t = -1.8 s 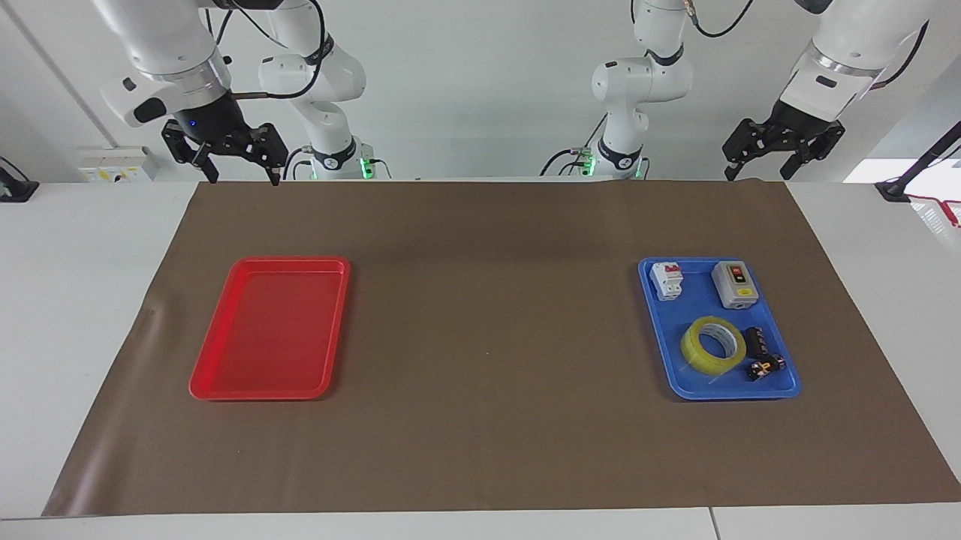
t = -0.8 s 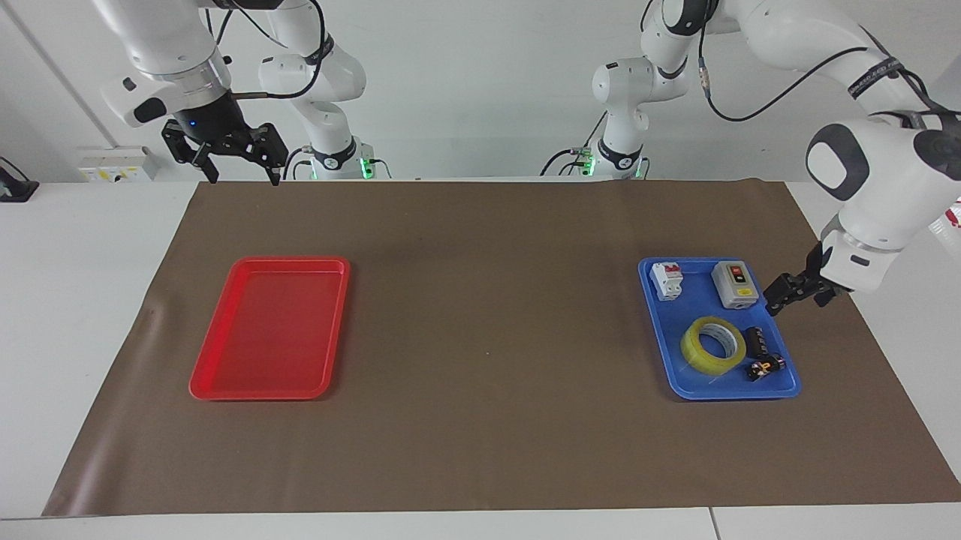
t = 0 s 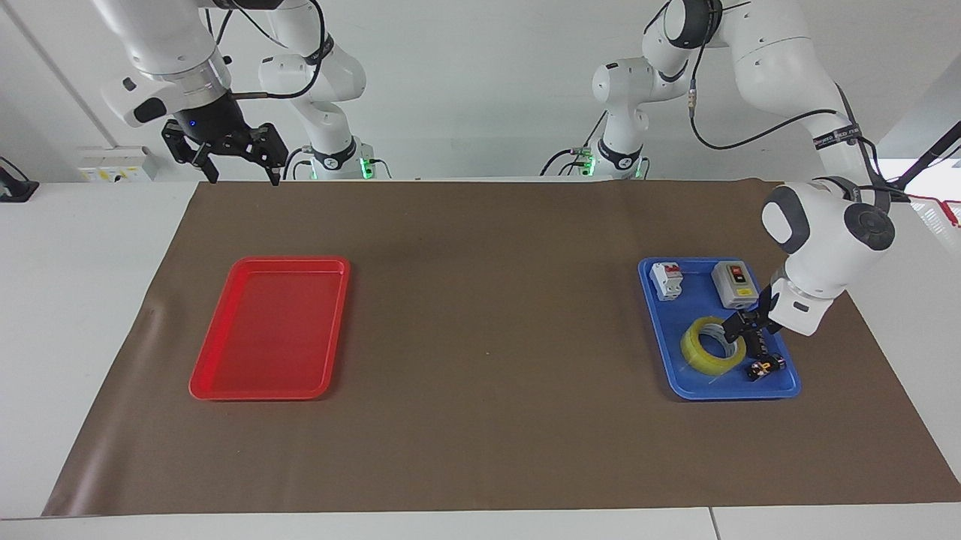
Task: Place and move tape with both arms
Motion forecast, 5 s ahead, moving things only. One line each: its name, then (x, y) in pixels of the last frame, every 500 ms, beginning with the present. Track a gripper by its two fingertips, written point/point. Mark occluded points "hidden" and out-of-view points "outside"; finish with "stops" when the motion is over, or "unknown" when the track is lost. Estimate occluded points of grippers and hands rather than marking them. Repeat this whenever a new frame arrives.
yellow tape roll: (713, 345) (713, 345) (713, 345) (712, 344) (709, 336) (625, 326) (526, 326) (497, 335) (489, 335) stops
robot's left gripper: (734, 339)/(772, 330) (724, 348)/(762, 339) (720, 347)/(757, 338) (718, 343)/(742, 336) (727, 335)/(736, 333) (661, 322)/(670, 319) (532, 317)/(541, 313) (513, 331)/(522, 328) (502, 331)/(511, 327) (513, 336)/(549, 319) (671, 289)/(708, 270)
robot's right gripper: (216, 178)/(273, 181) (216, 178)/(273, 181) (216, 178)/(273, 181) (216, 178)/(273, 181) (216, 178)/(273, 181) (216, 178)/(273, 181) (206, 178)/(263, 182) (206, 179)/(263, 182) (207, 180)/(264, 183) (218, 196)/(275, 195) (337, 279)/(389, 273)

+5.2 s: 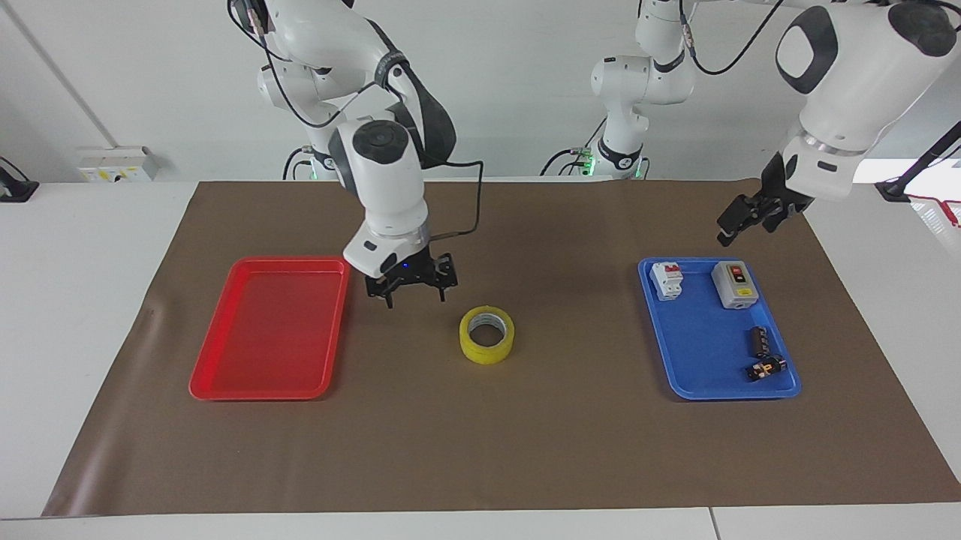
yellow tape roll: (486, 334) (486, 334) (486, 335) (482, 337) (419, 328) (322, 311) (279, 312) stops
robot's left gripper: (728, 239)/(770, 226) (724, 182)/(771, 178) (735, 182)/(783, 181) (737, 189)/(785, 188) (737, 189)/(785, 188) (737, 190)/(785, 188) (737, 190)/(785, 188) (734, 190)/(783, 189) (733, 190)/(782, 189) (729, 190)/(779, 189) (724, 191)/(773, 191)
robot's right gripper: (392, 306)/(440, 300) (442, 342)/(485, 338) (450, 351)/(482, 347) (455, 348)/(464, 347) (385, 335)/(397, 336) (276, 316)/(288, 315) (248, 324)/(258, 322) (254, 326)/(264, 324) (247, 330)/(271, 327) (209, 294)/(260, 297) (167, 190)/(225, 197)

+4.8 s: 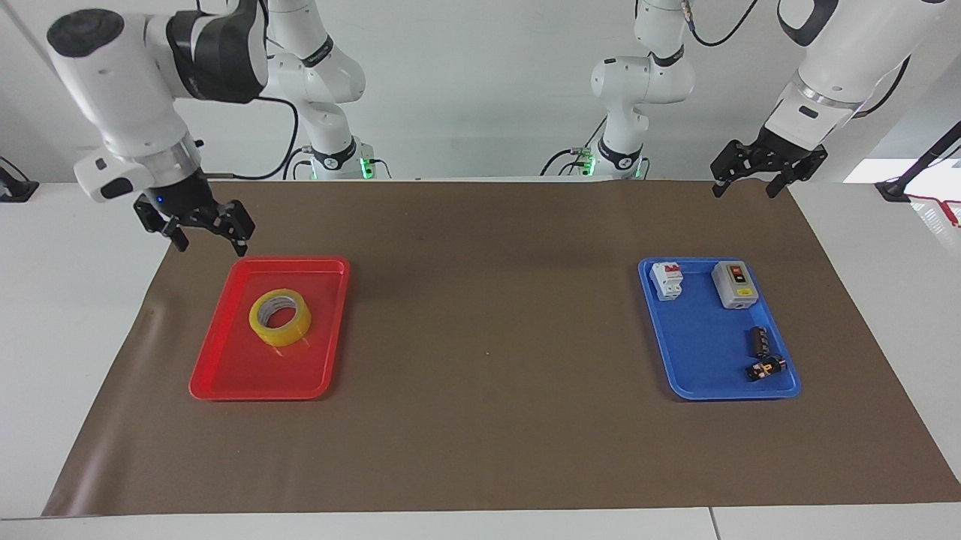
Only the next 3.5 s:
robot's right gripper: (184, 245)/(239, 250) (173, 166)/(229, 175) (190, 168)/(243, 176) (189, 171)/(242, 179) stops

